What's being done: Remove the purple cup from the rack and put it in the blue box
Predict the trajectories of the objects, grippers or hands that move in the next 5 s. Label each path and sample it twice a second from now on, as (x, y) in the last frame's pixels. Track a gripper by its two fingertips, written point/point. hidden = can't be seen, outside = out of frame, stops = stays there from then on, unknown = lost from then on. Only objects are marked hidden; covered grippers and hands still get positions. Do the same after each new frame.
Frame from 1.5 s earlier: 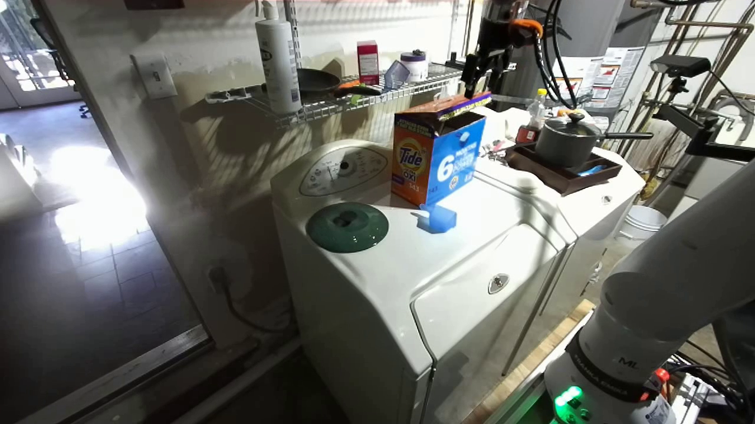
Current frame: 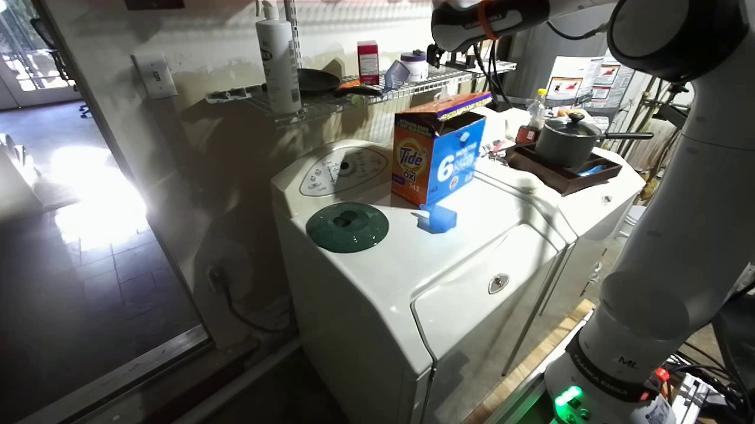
translucent purple scoop cup: (395, 75) (395, 75) (395, 75) (395, 75) (395, 75) (396, 75) (397, 74) (395, 58) (394, 44) (395, 34) (402, 32)
gripper: (458, 43)/(438, 64) (447, 48)/(422, 61) (429, 52)/(404, 62) (418, 59)/(398, 68) (410, 61)/(402, 64) (406, 62)/(405, 62) (408, 60)/(407, 61) (409, 43)/(409, 43) (410, 33)/(409, 33) (413, 17)/(413, 17) (412, 19)/(411, 20)

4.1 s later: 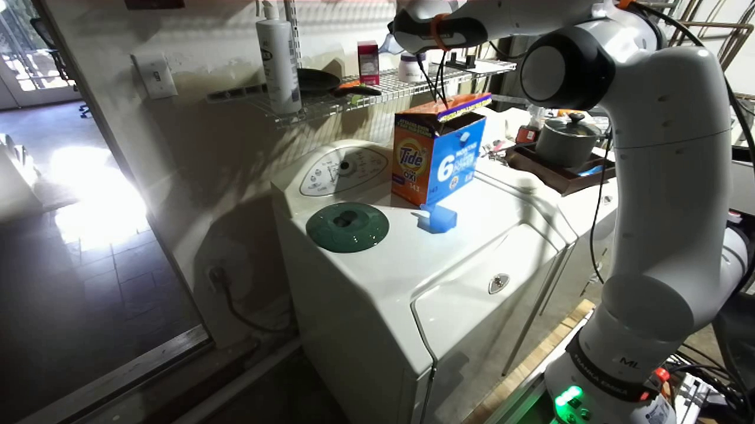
translucent purple scoop cup: (394, 42) (395, 33) (405, 35) (435, 61) (459, 102) (467, 127) (471, 125) (475, 123) (473, 117) (467, 107) (459, 98)
gripper: (410, 31)/(409, 32) (414, 15)/(413, 16) (415, 22)/(414, 22) (458, 48)/(458, 48) (470, 90)/(469, 91) (482, 125)/(482, 125) (501, 128)/(501, 128) (496, 114)/(495, 115) (487, 107)/(486, 108) (484, 98)/(483, 98) (476, 92)/(475, 93)

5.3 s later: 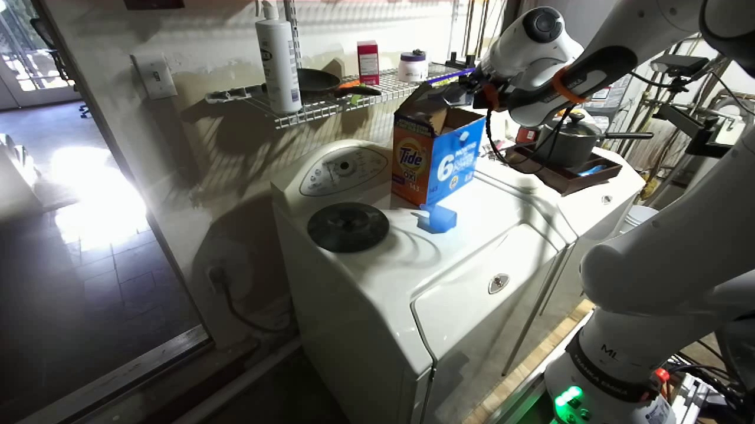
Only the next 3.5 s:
gripper: (469, 91)/(468, 92) (464, 101)/(455, 101) (453, 120)/(431, 119) (486, 102)/(457, 109) (488, 89)/(457, 92) (488, 75)/(457, 76) (481, 66)/(450, 64) (498, 65)/(464, 64)

